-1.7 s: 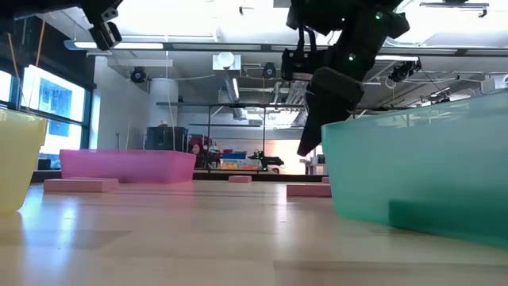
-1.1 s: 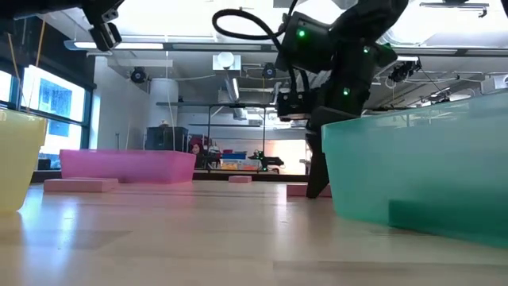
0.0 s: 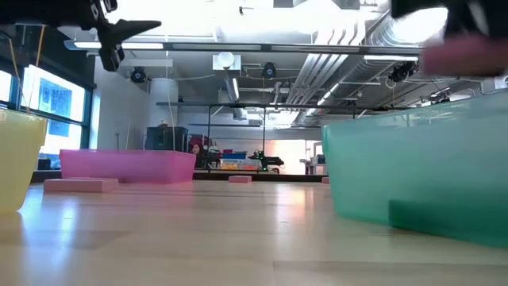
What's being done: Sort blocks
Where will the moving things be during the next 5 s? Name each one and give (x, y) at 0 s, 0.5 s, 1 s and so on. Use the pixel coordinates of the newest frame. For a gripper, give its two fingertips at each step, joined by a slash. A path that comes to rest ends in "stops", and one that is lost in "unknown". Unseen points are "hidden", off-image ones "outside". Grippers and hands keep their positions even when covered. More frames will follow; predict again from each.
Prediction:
pink block: (467, 57) hidden hidden hidden hidden hidden hidden hidden hidden (370, 1) (151, 7)
robot's left gripper: (162, 22)/outside (166, 18)/outside (170, 22)/outside (170, 37)/(166, 10) (170, 36)/(166, 10) (170, 36)/(166, 9) (169, 40)/(166, 13) (167, 39)/(164, 12) (167, 24)/outside outside outside
robot's right gripper: (473, 62)/(472, 66) outside (495, 33)/(497, 79) (504, 144)/(499, 158) outside outside outside outside outside (425, 18)/(425, 19) (139, 4)/(139, 4)

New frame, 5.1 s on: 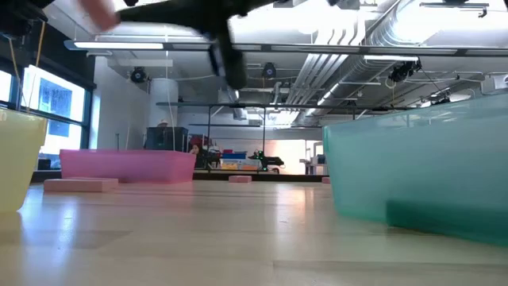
pink block: (78, 186) (78, 186) (78, 186) (78, 186) (78, 186) (78, 186) (86, 186) (91, 187) (94, 156) (98, 104) (101, 72)
robot's left gripper: outside outside outside (197, 10)/outside (81, 133)/(68, 129) (84, 165)/(70, 164) (91, 189)/(78, 189) (112, 167)/(105, 165) (114, 182)/(93, 183) (110, 179)/(108, 179) outside
robot's right gripper: (107, 6)/(107, 6) outside outside (257, 39)/(250, 69) (326, 49)/(333, 85) (311, 58)/(320, 89) (312, 58)/(321, 88) (313, 59)/(322, 89) (314, 62)/(323, 91) stops

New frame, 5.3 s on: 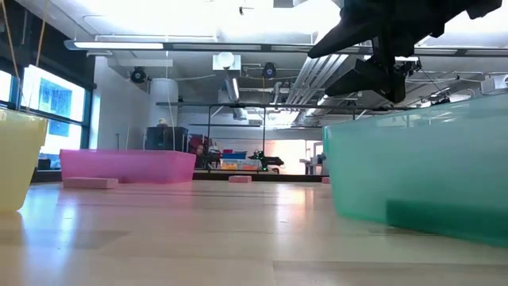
pink block: (90, 183) (90, 183) (90, 183) (90, 183) (86, 178) (102, 73) hidden hidden hidden hidden hidden
robot's left gripper: outside outside (128, 149)/(110, 148) (117, 178)/(87, 179) (95, 187)/(81, 187) (142, 88)/(139, 85) outside outside (154, 45)/(140, 16) (188, 86)/(202, 72) (186, 86)/(200, 74)
robot's right gripper: (315, 64)/(325, 93) (315, 64)/(325, 93) (311, 67)/(323, 93) (311, 69)/(323, 94) (310, 71)/(322, 96) (310, 72)/(323, 97) (309, 72)/(323, 97) (302, 58)/(315, 86) (275, 51)/(286, 74) (329, 138)/(330, 138) (335, 170)/(335, 170)

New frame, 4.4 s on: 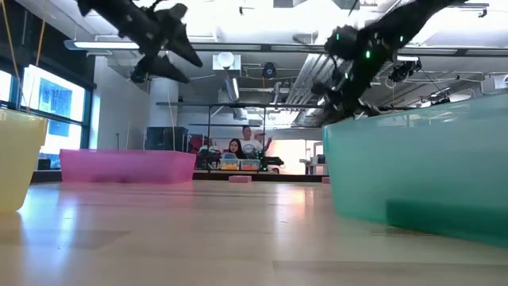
pink block: (332, 180) (332, 180) (332, 180) (320, 181) (298, 182) (270, 183) (248, 184) (248, 184) (246, 183) (235, 182) (225, 125)
robot's left gripper: (190, 80)/(202, 66) (187, 86)/(201, 73) (188, 86)/(201, 73) (189, 85)/(201, 73) (190, 85)/(202, 72) (199, 76)/(207, 55) (209, 39)/(218, 5) (210, 106)/(224, 89) (244, 160)/(244, 161) (242, 194)/(244, 196) (238, 122)/(238, 120)
robot's right gripper: (321, 126)/(322, 126) (335, 162)/(335, 162) (332, 173)/(332, 173) (337, 183)/(337, 183) (307, 188)/(307, 188) (283, 186)/(283, 186) (232, 158)/(232, 158) (271, 93)/(271, 93) (328, 26)/(328, 26) (331, 33)/(331, 33) (341, 38)/(341, 38)

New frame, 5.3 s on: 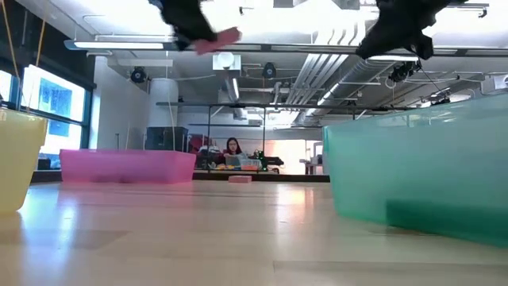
pink block: (238, 179) (238, 179) (238, 179) (238, 179) (238, 179) (238, 179) (237, 180) (231, 182) (224, 185) stops
robot's left gripper: (217, 48)/(217, 45) (15, 19)/(7, 7) outside (221, 89)/(235, 66) (240, 156)/(250, 152) (244, 172)/(244, 172) (239, 179)/(239, 179) (235, 180)/(235, 180) (226, 181)/(226, 181) (226, 129)/(226, 129) (169, 159)/(169, 159)
robot's right gripper: (360, 57)/(360, 57) (366, 62)/(366, 62) (367, 63)/(367, 63) (367, 63)/(367, 63) (363, 62)/(363, 62) (361, 70)/(361, 70) (360, 73)/(360, 73) (361, 75)/(361, 75) (361, 75)/(361, 75) (362, 75)/(362, 75) (366, 78)/(366, 78)

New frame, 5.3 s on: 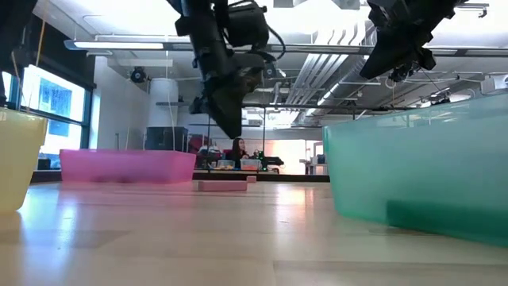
pink block: (222, 186) (222, 186) (222, 186) (227, 130) hidden hidden hidden hidden hidden hidden hidden
pink block: (251, 179) (251, 179) (251, 179) (251, 179) (251, 179) (251, 179) (251, 179) (251, 179) (251, 179) (251, 179) (230, 180)
robot's left gripper: (235, 137)/(238, 135) (227, 153)/(240, 146) (217, 192)/(231, 191) (225, 150)/(226, 149) (150, 47)/(148, 41) outside outside (238, 113)/(253, 94) (249, 156)/(263, 154) (239, 176)/(254, 176) (207, 173)/(219, 175)
robot's right gripper: (366, 78)/(366, 78) (366, 78)/(366, 78) (366, 79)/(366, 79) (366, 78)/(366, 78) (350, 73)/(350, 73) (348, 75)/(348, 75) (356, 81)/(356, 81) stops

